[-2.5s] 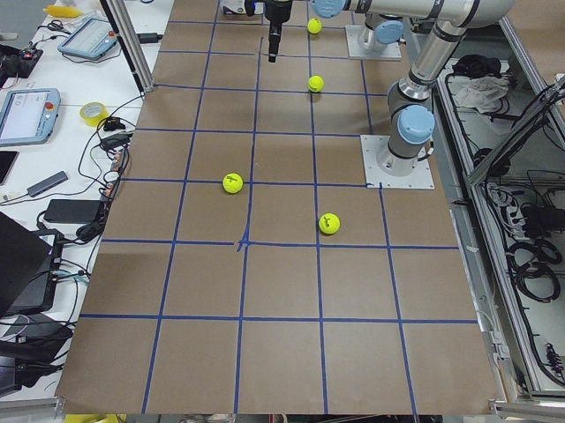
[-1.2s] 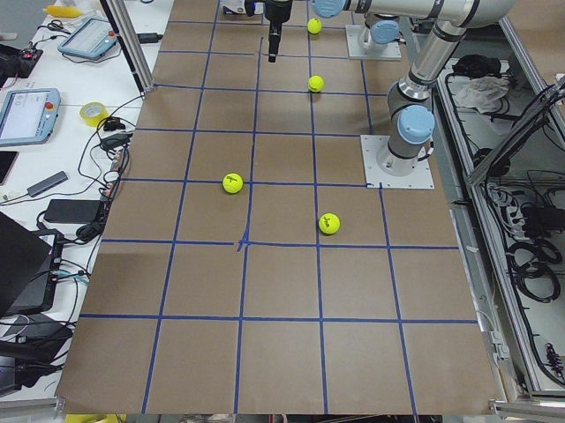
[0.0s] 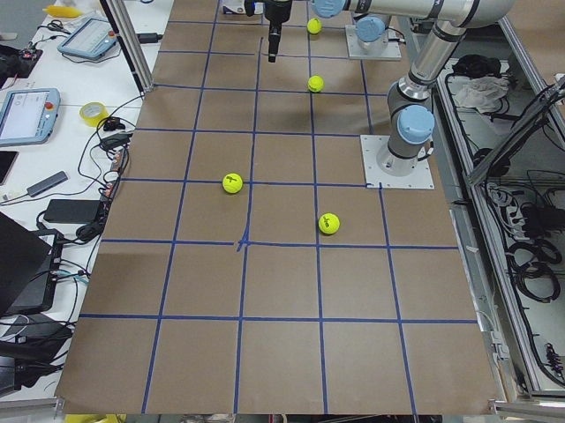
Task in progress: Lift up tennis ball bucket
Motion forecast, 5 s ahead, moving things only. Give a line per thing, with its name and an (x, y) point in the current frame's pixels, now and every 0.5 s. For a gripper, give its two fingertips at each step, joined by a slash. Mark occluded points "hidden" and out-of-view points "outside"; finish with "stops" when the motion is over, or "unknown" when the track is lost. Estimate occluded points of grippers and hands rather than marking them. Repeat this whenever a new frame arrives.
clear tennis ball can: (242, 6) (242, 6) (242, 6) (242, 5) (242, 6) (242, 11) (243, 16) (246, 39) (250, 62) (254, 82) (259, 90)
robot's right gripper: (223, 1)/outside (223, 10)/outside (225, 13)/(225, 3) (226, 13)/(225, 4) (224, 5)/outside (222, 10)/(219, 2) (229, 30)/(221, 21) (239, 55)/(226, 48) (250, 82)/(234, 76) (261, 101)/(245, 96) (267, 108)/(249, 105)

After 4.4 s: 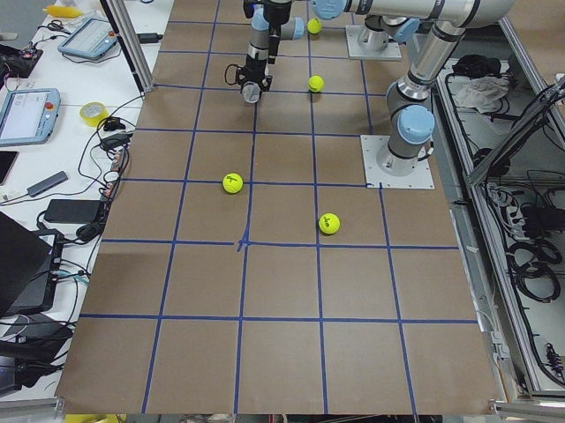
clear tennis ball can: (253, 80) (258, 89) stops
robot's right gripper: (260, 99)/(244, 94) (265, 107)/(249, 103) (266, 105)/(245, 101) (256, 80)/(236, 75) (249, 37)/(231, 31) (256, 5)/outside outside outside outside stops

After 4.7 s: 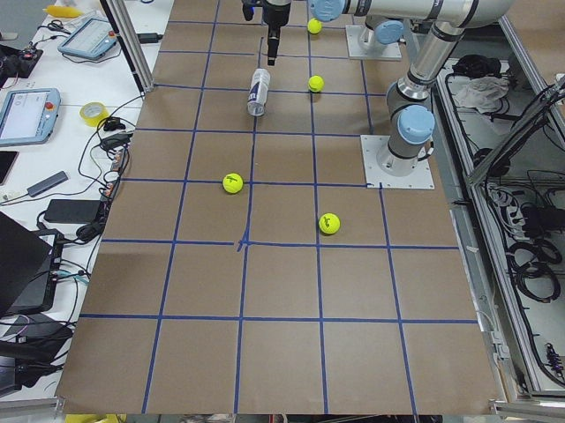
clear tennis ball can: (259, 92) (259, 92) (259, 92) hidden hidden hidden hidden hidden (259, 92) hidden (247, 79)
robot's left gripper: (271, 66)/(272, 49) (270, 79)/(272, 61) (258, 96)/(260, 77) (257, 100)/(259, 79) (253, 106)/(256, 84) (249, 107)/(251, 86) (252, 110)/(252, 90) (254, 109)/(253, 92) (253, 102)/(252, 93) (251, 93)/(251, 91) (245, 78)/(245, 77)

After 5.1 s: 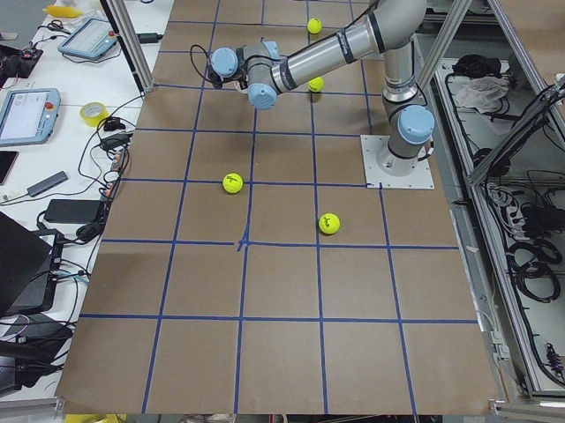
clear tennis ball can: (247, 79) (241, 83) (236, 86) (228, 92) (217, 101) (213, 106) (213, 108) (217, 103) stops
robot's left gripper: (244, 75)/(244, 74) (238, 68)/(237, 66) (235, 67)/(235, 66) (226, 73)/(226, 73) (217, 81)/(217, 80) (212, 89)/(213, 88) (216, 87)/(216, 86) (221, 79)/(222, 77) (222, 82)/(226, 68) (219, 67)/(224, 52) (246, 47)/(250, 31)

